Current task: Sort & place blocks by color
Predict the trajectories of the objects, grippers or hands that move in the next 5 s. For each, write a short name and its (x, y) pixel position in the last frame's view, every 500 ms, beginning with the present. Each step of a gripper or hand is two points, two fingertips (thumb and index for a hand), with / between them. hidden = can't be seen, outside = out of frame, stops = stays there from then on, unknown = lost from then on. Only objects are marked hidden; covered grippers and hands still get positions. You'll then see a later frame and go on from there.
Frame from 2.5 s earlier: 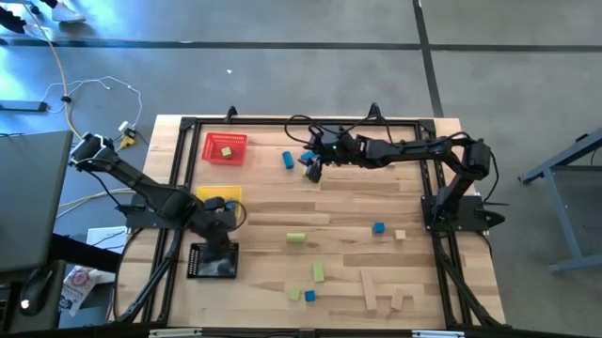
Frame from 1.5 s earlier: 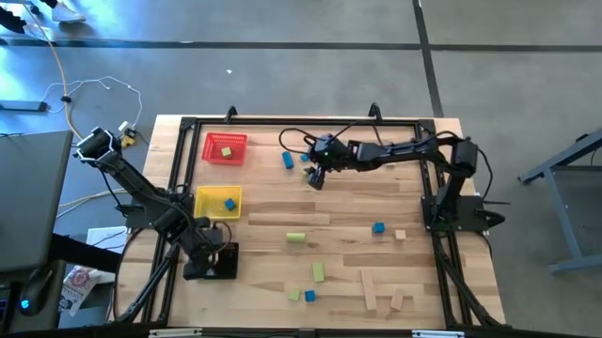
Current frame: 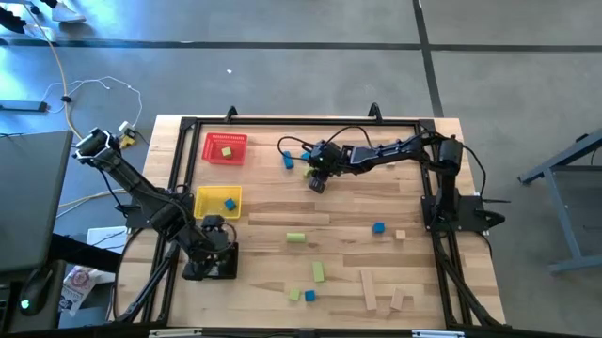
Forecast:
green arch block: (309, 174) (299, 184) (288, 194) (280, 203) (276, 209) (275, 210) (275, 210) (266, 201) (257, 192) (245, 182) hidden
robot's left gripper: (223, 251)/(219, 265) (243, 214)/(242, 228) (252, 202)/(250, 215) (266, 202)/(263, 215) (271, 202)/(269, 215) (274, 201)/(271, 215) (276, 202)/(272, 215) (275, 207)/(273, 214) (264, 195)/(263, 202) (245, 165)/(246, 172) (230, 148)/(233, 154)
robot's right gripper: (312, 171)/(313, 168) (308, 176)/(308, 176) (287, 192)/(287, 192) (280, 205)/(280, 205) (276, 208)/(276, 208) (274, 209)/(274, 209) (275, 209)/(275, 209) (275, 210)/(275, 209) (274, 208)/(273, 199) stops

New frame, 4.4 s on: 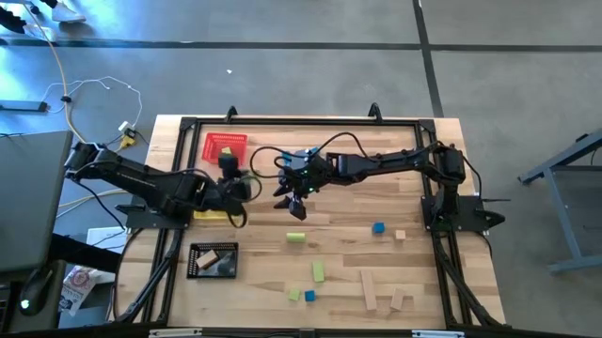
robot's left gripper: (249, 171)/(250, 178) (232, 150)/(235, 156) (223, 141)/(227, 146) (220, 138)/(225, 144) (219, 137)/(226, 145) (229, 148)/(235, 157) (241, 165)/(245, 174) (244, 169)/(248, 179) stops
robot's right gripper: (274, 207)/(274, 198) (275, 208)/(275, 198) (275, 208)/(275, 198) (276, 208)/(276, 199) (276, 209)/(276, 199) (281, 207)/(281, 198) (301, 213)/(303, 203) (329, 218)/(333, 209) (358, 225)/(361, 215) (379, 230)/(381, 220) (380, 232)/(382, 222)

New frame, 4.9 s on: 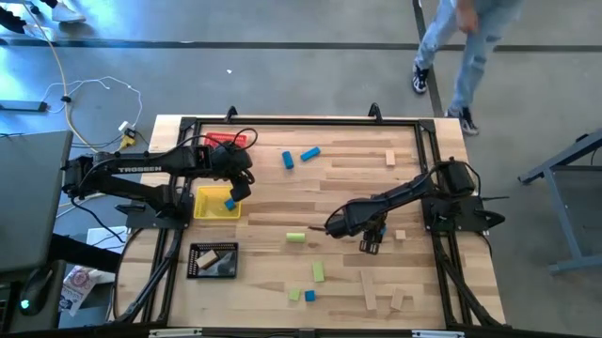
blue cube: (378, 227) hidden hidden hidden hidden hidden (333, 210) (312, 189) (307, 178) stops
robot's left gripper: (247, 167)/(251, 177) (247, 167)/(251, 177) (248, 167)/(251, 177) (247, 167)/(251, 177) (247, 167)/(251, 177) (247, 168)/(251, 177) (255, 165)/(257, 176) (276, 168)/(277, 180) (285, 170)/(286, 184) (300, 171)/(301, 184) (305, 169)/(306, 182)
robot's right gripper: (380, 233)/(383, 223) (378, 223)/(383, 214) (374, 227)/(383, 221) (375, 229)/(383, 224) (376, 230)/(384, 226) (366, 228)/(370, 226) (324, 208)/(327, 206) (312, 188)/(314, 186) (309, 178)/(310, 176) stops

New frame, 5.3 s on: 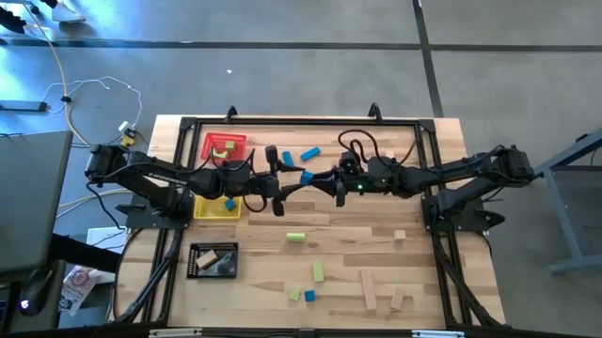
blue cube: (307, 178) (306, 180) (304, 182) (293, 188) (270, 193) hidden hidden hidden hidden hidden hidden
robot's left gripper: (305, 170)/(306, 183) (307, 176)/(307, 189) (307, 179)/(307, 186) (295, 185)/(295, 192) (272, 190)/(272, 197) (236, 190)/(237, 196) (214, 195)/(216, 201) (213, 196)/(215, 202) (212, 196)/(215, 205) (211, 198)/(215, 209) (221, 191)/(224, 202)
robot's right gripper: (309, 182)/(309, 179) (309, 179)/(309, 177) (309, 180)/(310, 177) (310, 194)/(311, 186) (319, 226)/(321, 220) (322, 236)/(326, 229) (341, 240)/(349, 235) (350, 263)/(360, 260) (362, 274)/(372, 271) stops

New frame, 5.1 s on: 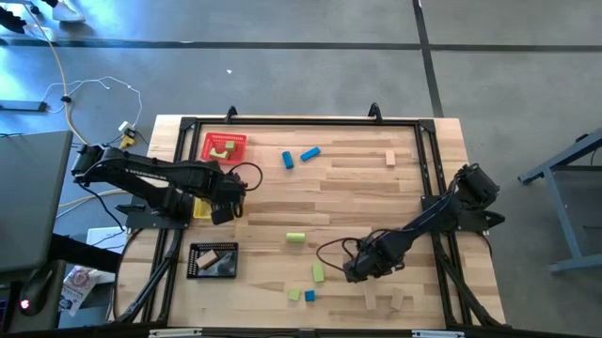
long wooden plank: (369, 289) (355, 265) (342, 240) (318, 221) (296, 209) (288, 203) (285, 202) (281, 200) (248, 229) (213, 260) hidden
robot's left gripper: (222, 189)/(225, 200) (226, 188)/(229, 200) (234, 189)/(236, 201) (259, 187)/(260, 199) (274, 190)/(275, 203) (286, 194)/(286, 207) (288, 195)/(288, 204) (283, 197)/(283, 204) (254, 213)/(254, 220) (225, 235)/(225, 242) (214, 253)/(214, 259)
robot's right gripper: (363, 277)/(373, 275) (362, 268)/(366, 267) (337, 238)/(341, 236) (305, 210)/(308, 207) (290, 201)/(291, 196) (284, 199)/(284, 193) (283, 199)/(284, 193) (284, 201)/(284, 192) (285, 196)/(287, 185) stops

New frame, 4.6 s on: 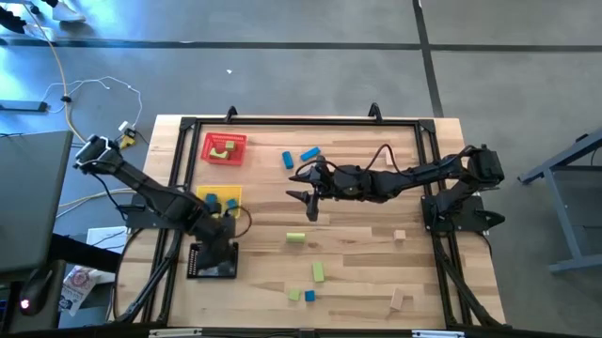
long wooden plank: (210, 262) hidden hidden (217, 271) stops
human hand: outside outside outside outside outside outside outside outside (346, 334)/(349, 328) (341, 331)/(343, 324) (337, 328)/(338, 321)
robot's left gripper: (221, 241)/(221, 248) (214, 253)/(214, 260) (215, 258)/(214, 268) (218, 253)/(216, 265) (222, 232)/(220, 245) (232, 197)/(232, 211) (237, 185)/(238, 198) (244, 184)/(246, 196) stops
robot's right gripper: (286, 191)/(289, 181) (287, 192)/(289, 182) (288, 194)/(290, 184) (289, 195)/(291, 185) (291, 174)/(296, 165) (296, 144)/(302, 136) (307, 132)/(312, 123) (311, 123)/(315, 114) (309, 135)/(311, 126) (311, 144)/(312, 135) (311, 151)/(310, 142)

